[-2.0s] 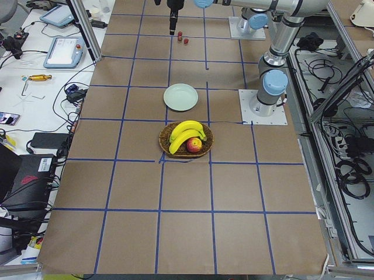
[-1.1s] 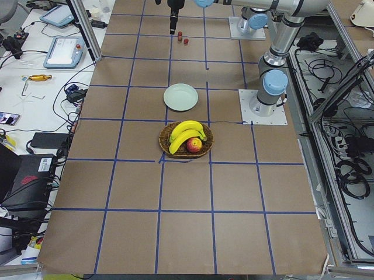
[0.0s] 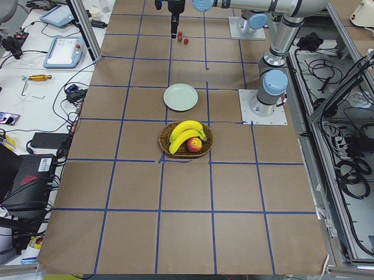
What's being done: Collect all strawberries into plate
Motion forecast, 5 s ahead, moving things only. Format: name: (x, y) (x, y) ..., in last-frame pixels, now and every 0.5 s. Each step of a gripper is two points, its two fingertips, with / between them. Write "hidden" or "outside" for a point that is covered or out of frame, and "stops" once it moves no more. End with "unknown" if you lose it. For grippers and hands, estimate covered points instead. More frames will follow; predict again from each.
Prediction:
red strawberry: (180, 34) (180, 34) (180, 34) (180, 34) (180, 34) (180, 34) (179, 34) (175, 34) (170, 35) (171, 49) (174, 62)
robot's right gripper: (174, 13)/(176, 4) (176, 22)/(179, 15) (179, 30)/(180, 23) (179, 34)/(180, 27) (179, 35)/(180, 29) (179, 36)/(180, 32) (179, 35)/(179, 33) (172, 29)/(172, 26) (167, 34)/(168, 31) (171, 55)/(171, 53) (174, 67)/(174, 64)

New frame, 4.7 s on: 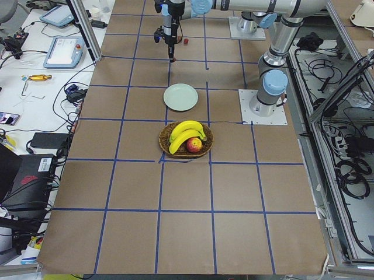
red strawberry: (173, 60) (176, 65) (175, 68) stops
red strawberry: (180, 38) (180, 38) (180, 38) (180, 38) (180, 38) (180, 38) hidden hidden hidden (186, 58) (188, 62)
robot's right gripper: (172, 63)/(173, 60) (175, 68)/(175, 65) (177, 59)/(178, 51) (177, 43)/(178, 35) (180, 41)/(182, 32) (181, 42)/(182, 35) (181, 43)/(182, 37) (180, 42)/(180, 38) (174, 41)/(175, 38) (182, 57)/(183, 54) (190, 67)/(190, 64)

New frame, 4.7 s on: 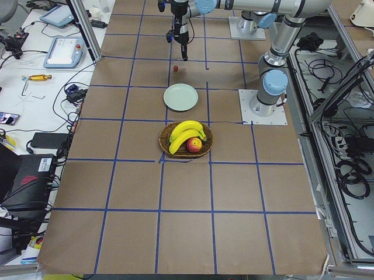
red strawberry: (186, 58) (189, 65) stops
red strawberry: hidden hidden hidden hidden hidden (185, 41) (183, 42) (181, 43) (180, 46) (182, 59) (185, 71)
robot's right gripper: (187, 64)/(187, 61) (190, 67)/(190, 63) (187, 63)/(187, 56) (177, 48)/(179, 41) (183, 45)/(184, 37) (186, 46)/(187, 38) (188, 46)/(188, 41) (184, 45)/(184, 41) (178, 50)/(179, 47) (179, 62)/(180, 60) (185, 74)/(185, 71)

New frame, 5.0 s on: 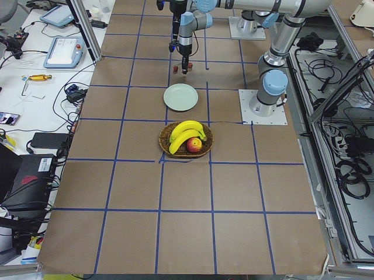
robot's right gripper: (185, 74)/(186, 72) (186, 76)/(187, 71) (182, 59)/(185, 51) (177, 19)/(182, 12) outside outside outside outside outside stops

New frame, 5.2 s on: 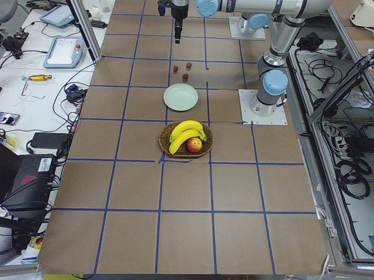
red strawberry: (185, 77) (185, 77) (185, 77) (185, 77) (185, 76) (184, 76) (183, 77) (180, 82) (182, 86) (187, 91) (192, 96)
robot's left gripper: (178, 44)/(178, 32) (177, 53)/(178, 43) (178, 63)/(178, 52) (184, 74)/(185, 64) (186, 79)/(187, 71) (186, 80)/(187, 75) (181, 76)/(182, 73) (179, 79)/(179, 76) (181, 93)/(182, 89) (177, 89)/(177, 78) (170, 71)/(169, 61)

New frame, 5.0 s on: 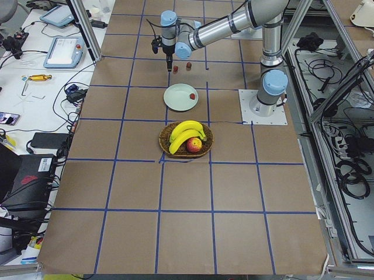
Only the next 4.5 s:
red strawberry: (175, 68) (175, 68) (175, 69) (175, 69) (176, 73) (180, 82) (185, 91) (186, 94) stops
robot's left gripper: (170, 71)/(169, 60) (171, 71)/(170, 61) (175, 73)/(174, 66) (176, 72)/(176, 68) (175, 78)/(175, 74) (181, 91)/(182, 87) (181, 88)/(180, 79) (182, 67)/(181, 58) (187, 67)/(185, 58) (188, 69)/(187, 61)

